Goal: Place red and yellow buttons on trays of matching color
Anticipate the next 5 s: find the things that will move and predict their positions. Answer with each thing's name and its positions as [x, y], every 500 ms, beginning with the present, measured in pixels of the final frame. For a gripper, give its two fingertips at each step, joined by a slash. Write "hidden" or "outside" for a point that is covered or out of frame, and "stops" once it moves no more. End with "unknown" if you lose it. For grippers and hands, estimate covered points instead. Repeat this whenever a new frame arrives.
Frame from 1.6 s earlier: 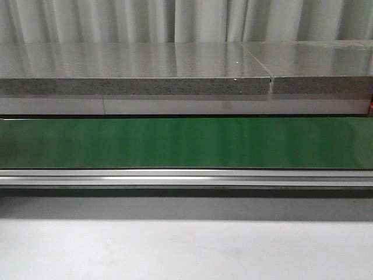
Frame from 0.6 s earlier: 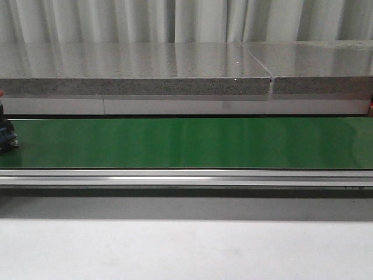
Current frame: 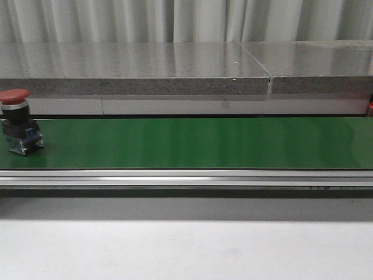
red push button: [20, 122] [43, 122] [67, 121] [90, 121] [112, 121] [135, 121] [158, 121] [180, 121] [204, 121] [228, 121] [251, 121]

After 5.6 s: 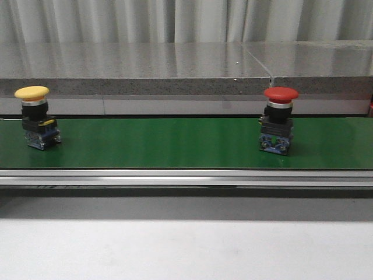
red push button: [277, 121] [302, 121] [326, 121] [350, 121] hidden hidden hidden hidden hidden hidden hidden
yellow push button: [38, 118] [60, 118] [82, 117] [103, 117] [125, 117] [147, 117] [169, 117] [191, 117] [211, 117] [233, 117] [257, 117]
robot's right gripper: outside outside [353, 102]/outside [329, 112]/[360, 111] [360, 56]/outside outside outside outside outside outside outside

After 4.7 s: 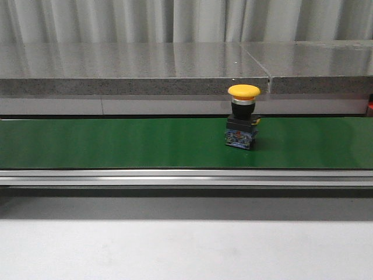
yellow push button: [242, 117] [268, 117] [293, 117] [316, 117] [328, 113] hidden hidden hidden hidden hidden hidden
robot's right gripper: outside outside [341, 94]/[370, 92] [308, 116]/[335, 110] [317, 110]/[334, 107] outside outside outside outside outside outside

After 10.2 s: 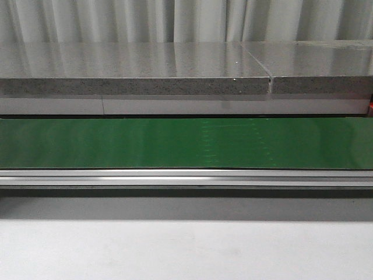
red push button: hidden hidden hidden hidden hidden hidden [1, 119] [11, 119] [32, 119] [55, 118] [79, 118]

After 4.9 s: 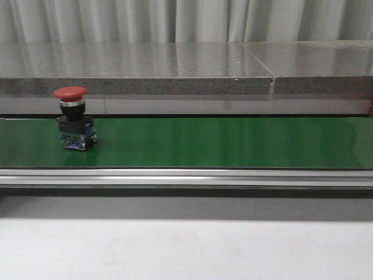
red push button: [75, 118] [97, 118] [117, 118] [137, 118] [159, 118] [182, 118] [205, 118] [227, 118] [249, 118] [272, 118] [295, 118]
yellow push button: hidden hidden hidden hidden hidden hidden [25, 119] [37, 119] [58, 119] [79, 119] [101, 119]
robot's right gripper: outside outside outside outside outside outside outside outside outside outside [357, 94]/outside

